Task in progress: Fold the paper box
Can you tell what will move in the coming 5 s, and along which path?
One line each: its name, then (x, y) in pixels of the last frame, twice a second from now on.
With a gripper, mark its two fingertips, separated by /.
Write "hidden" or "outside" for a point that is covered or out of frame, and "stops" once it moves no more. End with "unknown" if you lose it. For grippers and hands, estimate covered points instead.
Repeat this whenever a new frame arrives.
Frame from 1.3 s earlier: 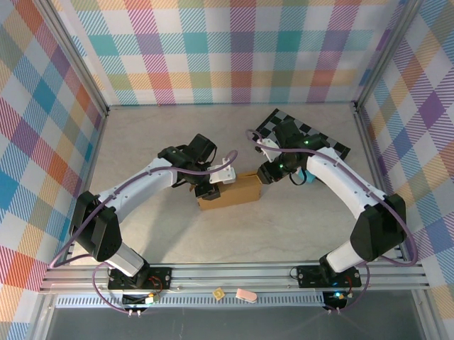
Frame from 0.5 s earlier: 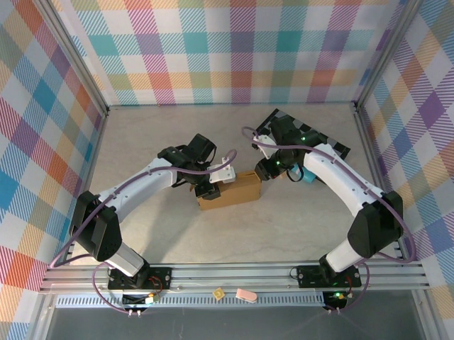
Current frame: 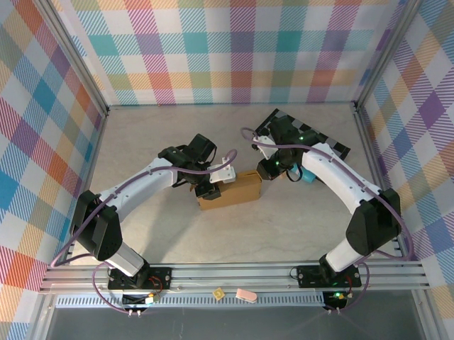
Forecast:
robot's left gripper: (216, 184)/(218, 194) (216, 183)/(218, 194) (216, 184)/(218, 194) (215, 184)/(218, 194) (215, 177)/(221, 189) (212, 169)/(222, 183) (189, 164)/(199, 168) (180, 179)/(187, 180) (186, 182)/(190, 183) (189, 183)/(189, 183) (191, 183)/(191, 183)

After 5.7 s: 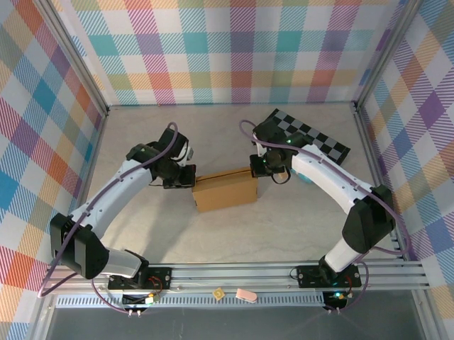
robot's left gripper: (192, 184)/(192, 184) (192, 187)/(192, 187) (192, 187)/(192, 187) (194, 189)/(194, 189) (194, 191)/(194, 191) (195, 192)/(195, 192) (196, 192)/(196, 192) (195, 192)/(195, 192) (191, 195)/(197, 195) (183, 198)/(190, 186) (193, 197)/(194, 182)
robot's right gripper: (256, 172)/(256, 172) (256, 173)/(256, 173) (256, 174)/(257, 174) (258, 178)/(261, 177) (251, 185)/(268, 191) (256, 180)/(263, 201) (255, 170)/(259, 189) (255, 172)/(258, 186) (257, 178)/(260, 186) stops

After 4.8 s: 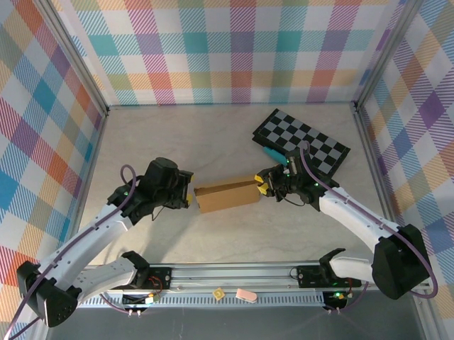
robot's left gripper: (191, 195)/(193, 179) (197, 198)/(197, 185) (198, 196)/(198, 187) (195, 196)/(195, 187) (194, 195)/(195, 190) (194, 198)/(195, 193) (194, 196)/(195, 196) (192, 201)/(195, 191) (190, 198)/(194, 187) (185, 178)/(195, 173) (195, 178)/(204, 178)
robot's right gripper: (256, 179)/(258, 185) (256, 178)/(258, 184) (256, 179)/(258, 185) (256, 179)/(258, 185) (256, 179)/(258, 184) (256, 180)/(257, 183) (255, 179)/(256, 181) (256, 176)/(261, 186) (246, 173)/(257, 191) (234, 172)/(242, 192) (234, 178)/(240, 192)

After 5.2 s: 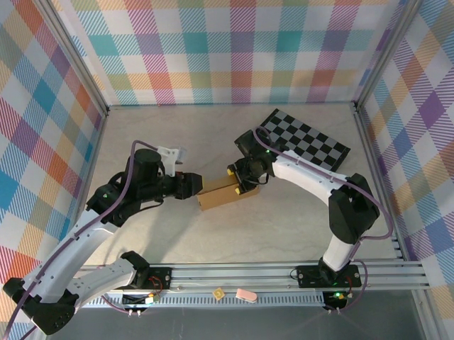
brown cardboard box: (227, 191) (225, 186) (221, 177) (217, 170) stops
robot's left gripper: (194, 179)/(203, 180) (194, 181)/(202, 182) (195, 180)/(203, 181) (195, 180)/(203, 181) (194, 180)/(202, 180) (191, 176)/(200, 176) (178, 176)/(200, 174) (174, 178)/(198, 174) (168, 179)/(193, 175) (145, 175)/(172, 174) (145, 174)/(170, 172)
robot's right gripper: (231, 176)/(237, 189) (234, 178)/(238, 185) (228, 170)/(230, 177) (225, 169)/(229, 180) (231, 173)/(239, 188) (243, 162)/(257, 180) (310, 147)/(334, 159) (310, 181)/(336, 184) (305, 170)/(329, 172) (304, 161)/(328, 163) (304, 162)/(328, 163)

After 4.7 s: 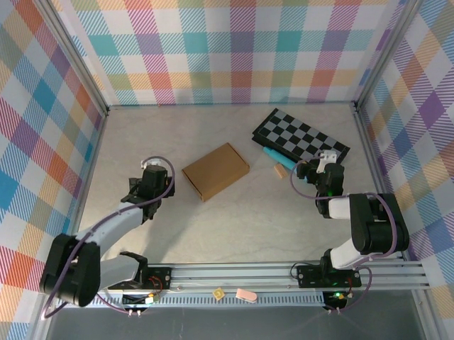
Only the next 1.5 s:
robot's left gripper: (140, 181)/(166, 180) (146, 171)/(171, 169) (145, 169)/(168, 167) (144, 164)/(168, 163)

